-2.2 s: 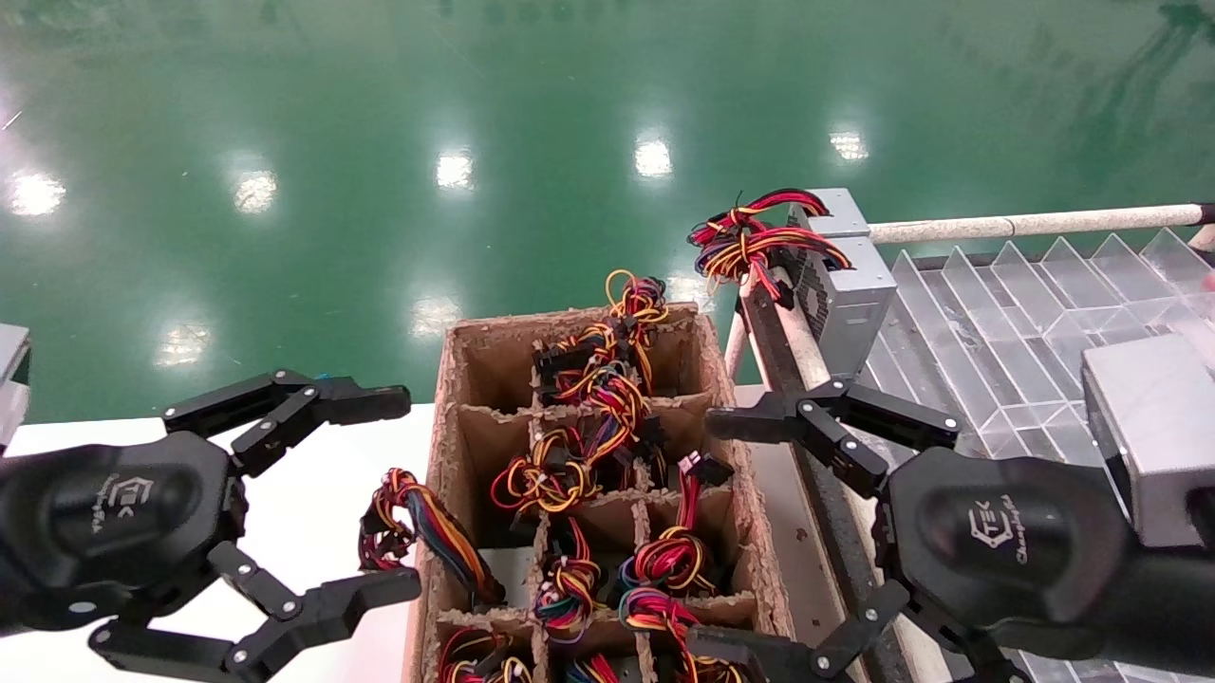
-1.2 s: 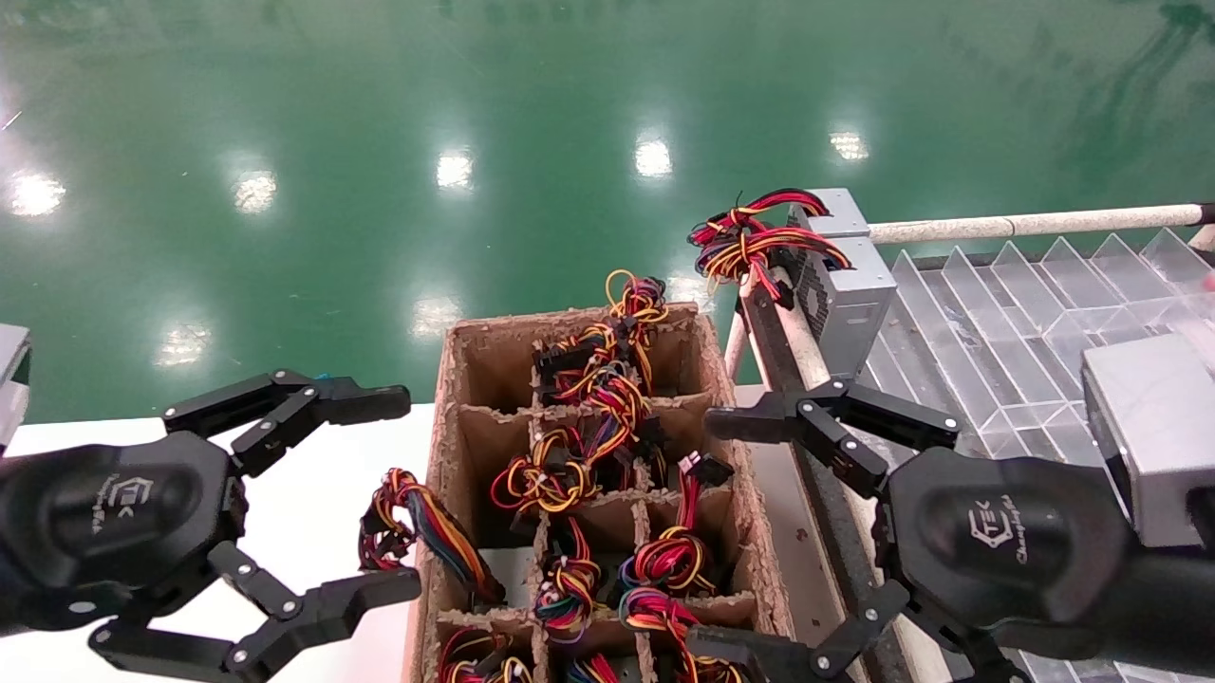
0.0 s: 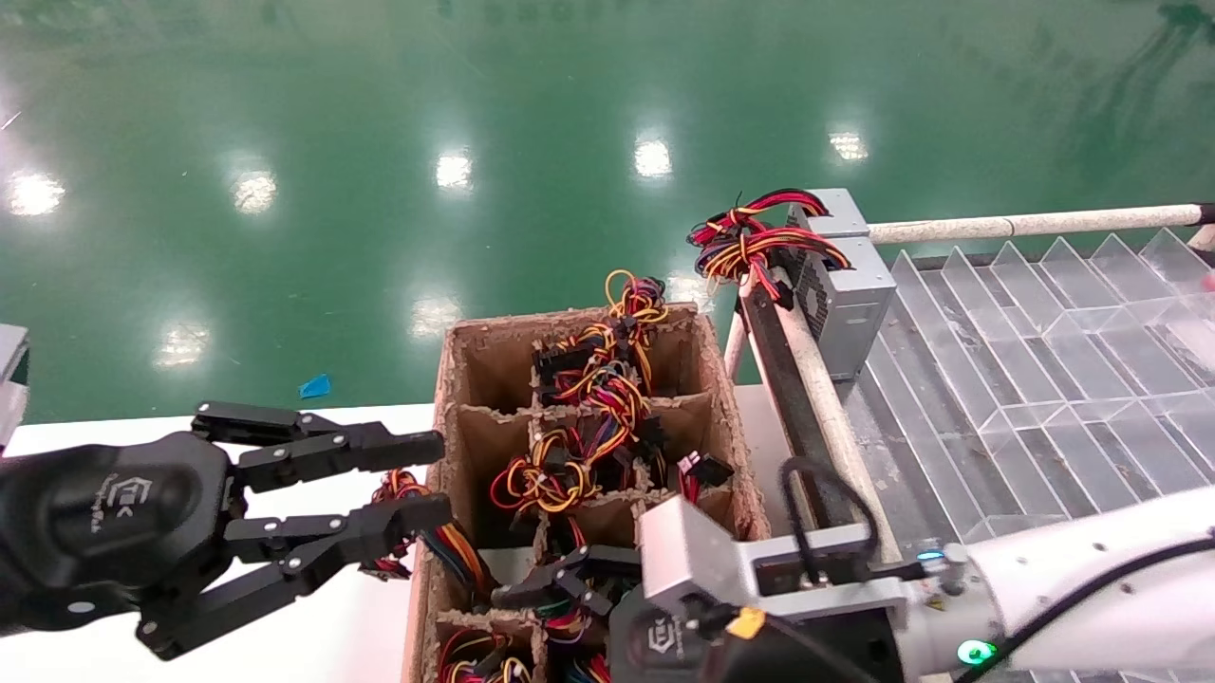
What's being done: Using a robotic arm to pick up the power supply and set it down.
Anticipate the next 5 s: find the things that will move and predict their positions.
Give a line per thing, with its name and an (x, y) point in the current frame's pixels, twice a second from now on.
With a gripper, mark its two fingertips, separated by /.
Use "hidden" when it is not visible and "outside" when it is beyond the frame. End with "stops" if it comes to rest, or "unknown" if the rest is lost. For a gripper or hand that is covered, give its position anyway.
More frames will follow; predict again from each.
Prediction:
grey power supply with coloured cables: (486, 664) (486, 664) (486, 664) (491, 667) (505, 660) (571, 565) (750, 376) (866, 329) (914, 342) (921, 326) (913, 318)
robot's left gripper: (443, 514)/(437, 438) (447, 483)/(445, 464) stops
robot's right gripper: outside/(537, 643) outside outside outside (512, 649)/(512, 629) (615, 460)/(615, 437) (828, 181)/(831, 165) (955, 165)/(959, 153) (988, 209)/(993, 199) (987, 193)/(992, 184) (996, 165)/(1001, 156)

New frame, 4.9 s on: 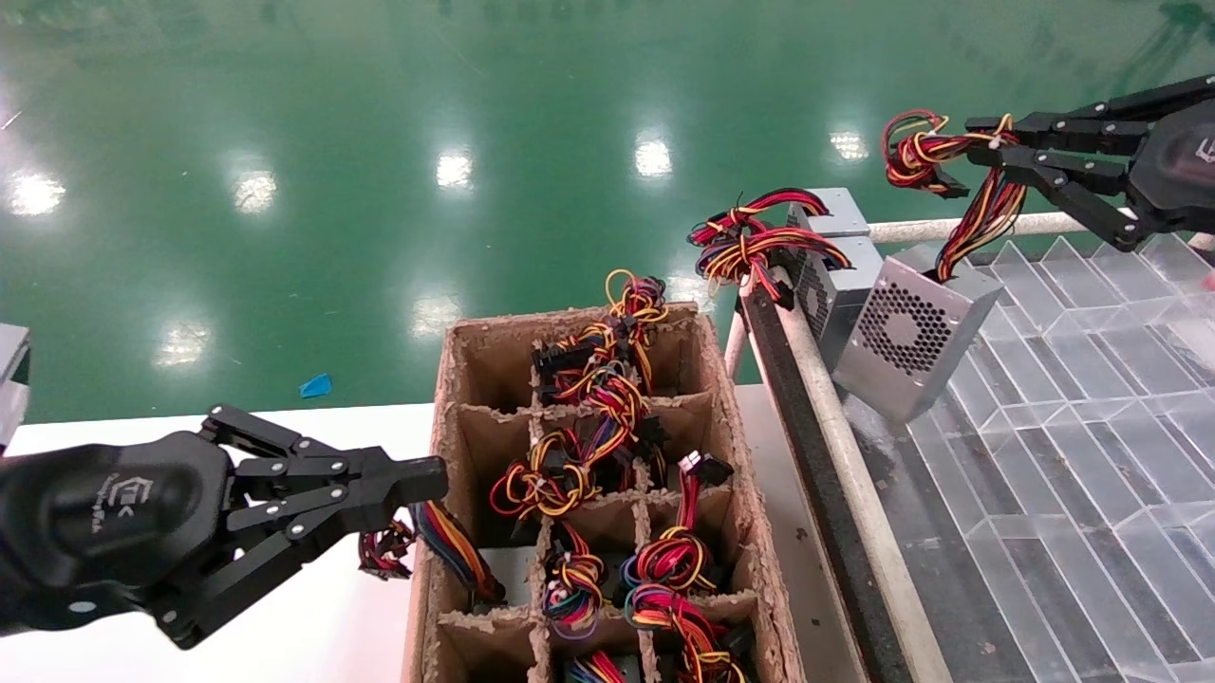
grey power supply with coloured cables: (919, 317) (897, 323) (880, 341) (870, 350) stops
robot's left gripper: (447, 478)/(446, 469) (447, 478)/(446, 469) (447, 478)/(446, 469) (447, 478)/(446, 469) (447, 478)/(446, 469) (447, 478)/(446, 469) (447, 478)/(446, 469) (447, 487)/(445, 461) (441, 522)/(434, 432) (424, 561)/(415, 407) (415, 577)/(406, 399)
robot's right gripper: (1001, 167)/(1006, 158) (946, 187)/(950, 178) (887, 235)/(890, 227) (874, 245)/(878, 234) (883, 244)/(894, 211) (894, 219)/(924, 142) (851, 281)/(884, 184) (807, 361)/(834, 255) (765, 488)/(781, 360) (735, 664)/(737, 484) (735, 669)/(736, 487)

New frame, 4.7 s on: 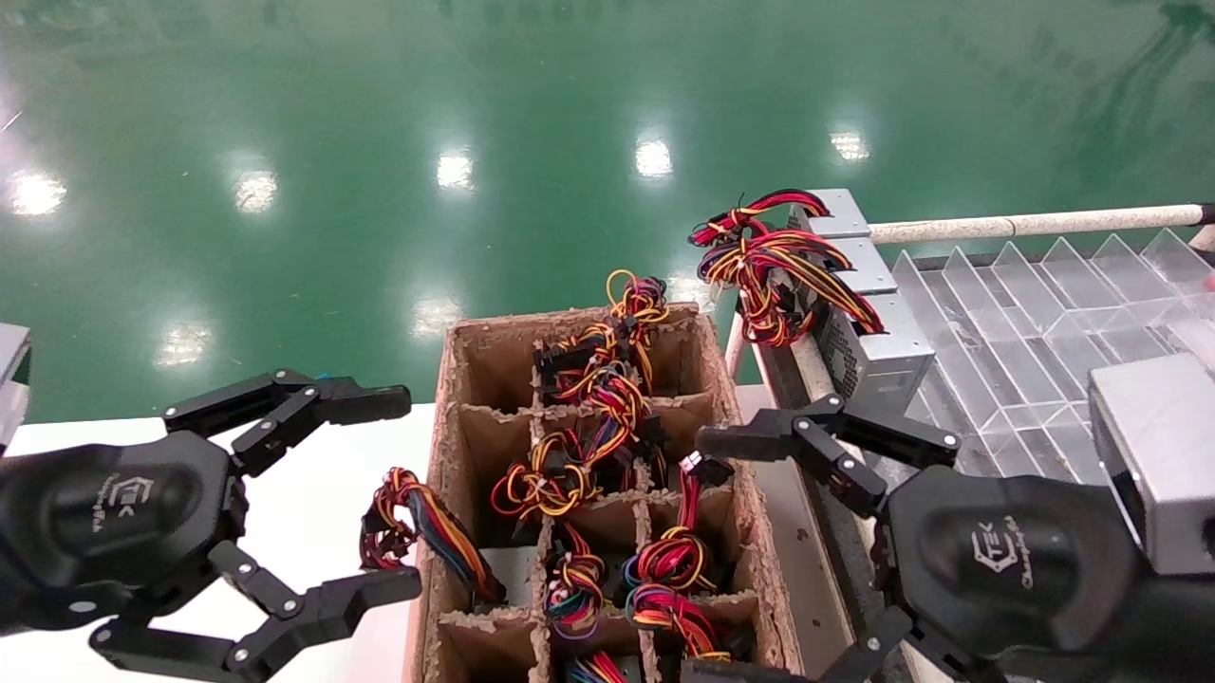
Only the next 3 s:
robot's right gripper: outside/(733, 497) (736, 661)/(737, 482) stops

